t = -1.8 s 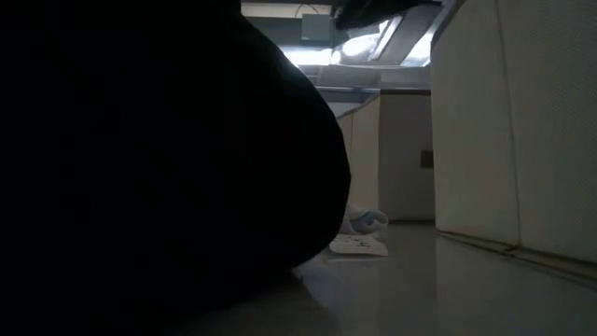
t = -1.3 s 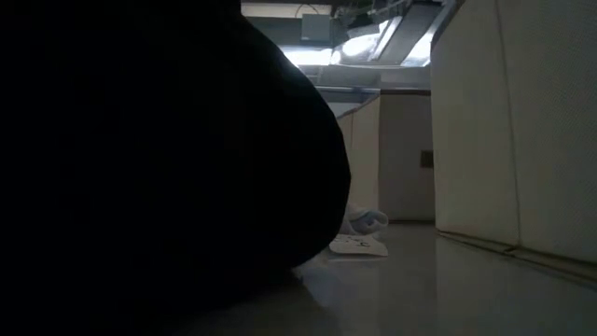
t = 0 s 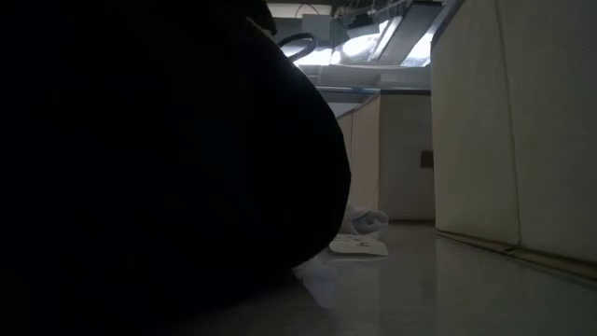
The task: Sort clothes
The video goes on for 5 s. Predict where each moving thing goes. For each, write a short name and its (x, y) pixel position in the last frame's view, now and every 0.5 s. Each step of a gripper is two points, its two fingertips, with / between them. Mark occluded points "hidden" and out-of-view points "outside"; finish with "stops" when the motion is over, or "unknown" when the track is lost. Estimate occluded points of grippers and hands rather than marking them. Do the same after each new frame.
striped sock with black toe: hidden (354, 33) (401, 19) (441, 29) (441, 50) (438, 51) (443, 33) (445, 16) (442, 5) (442, 5) hidden
left gripper: (289, 205)/(271, 205) outside outside outside (450, 2)/(438, 7) outside outside (462, 45)/(449, 39) (446, 13)/(434, 7) outside outside

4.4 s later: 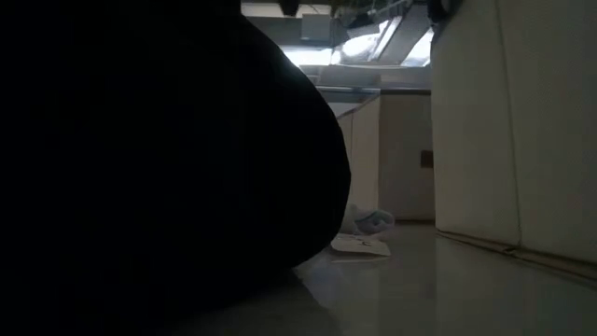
white striped garment with tag: (346, 222) (346, 222) (346, 222) (346, 222) (346, 222) (346, 222) (346, 222) (351, 221) (335, 179) (302, 111) (284, 78)
left gripper: outside outside outside (469, 5)/(457, 13) (410, 14)/(402, 26) (333, 86)/(315, 91) (300, 172)/(277, 172) (301, 203)/(286, 203) (292, 146)/(283, 147) (273, 55)/(264, 58) (264, 18)/(255, 21)
right gripper: outside outside outside outside outside outside outside outside outside (292, 33)/(298, 14) (283, 45)/(292, 32)

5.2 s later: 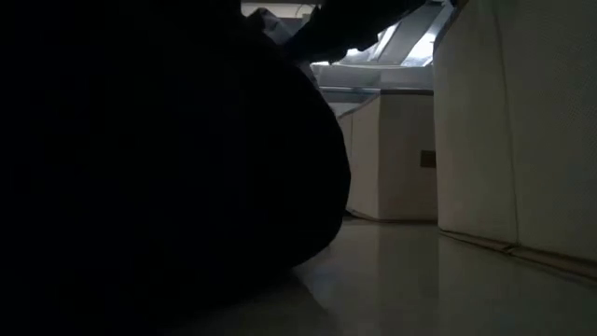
white striped garment with tag: (280, 75) (308, 67) hidden hidden hidden hidden hidden hidden hidden hidden hidden
right gripper: (277, 53)/(287, 45) (286, 33)/(295, 35) outside outside outside outside outside outside outside outside outside

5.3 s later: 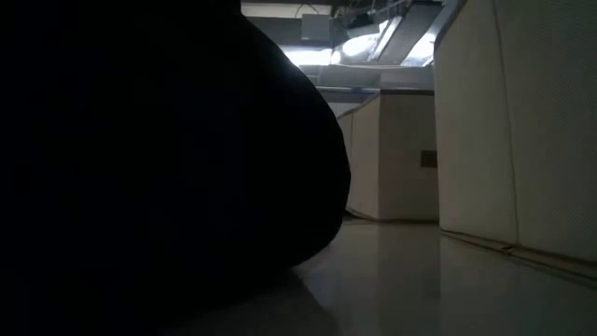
white striped garment with tag: hidden hidden hidden (442, 9) (433, 24) (440, 37) hidden hidden hidden hidden hidden

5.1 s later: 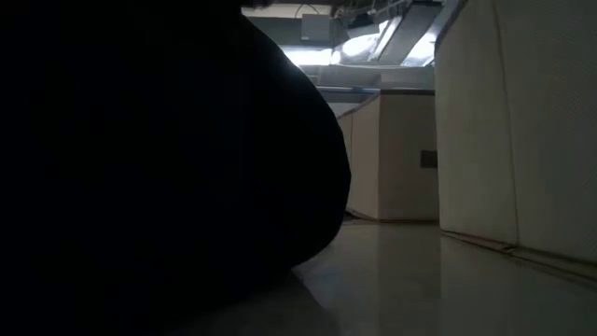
right gripper: (219, 23)/(238, 19) (221, 90)/(243, 88) (224, 132)/(245, 132) (210, 104)/(225, 104) (209, 69)/(229, 69) (224, 115)/(240, 115) outside outside outside outside outside

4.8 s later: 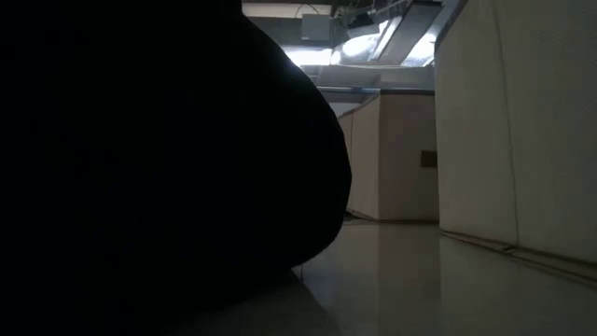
right gripper: outside outside outside outside outside outside (219, 70)/(238, 70) (223, 82)/(243, 82) (229, 101)/(250, 101) (226, 98)/(250, 98) (205, 42)/(229, 42)

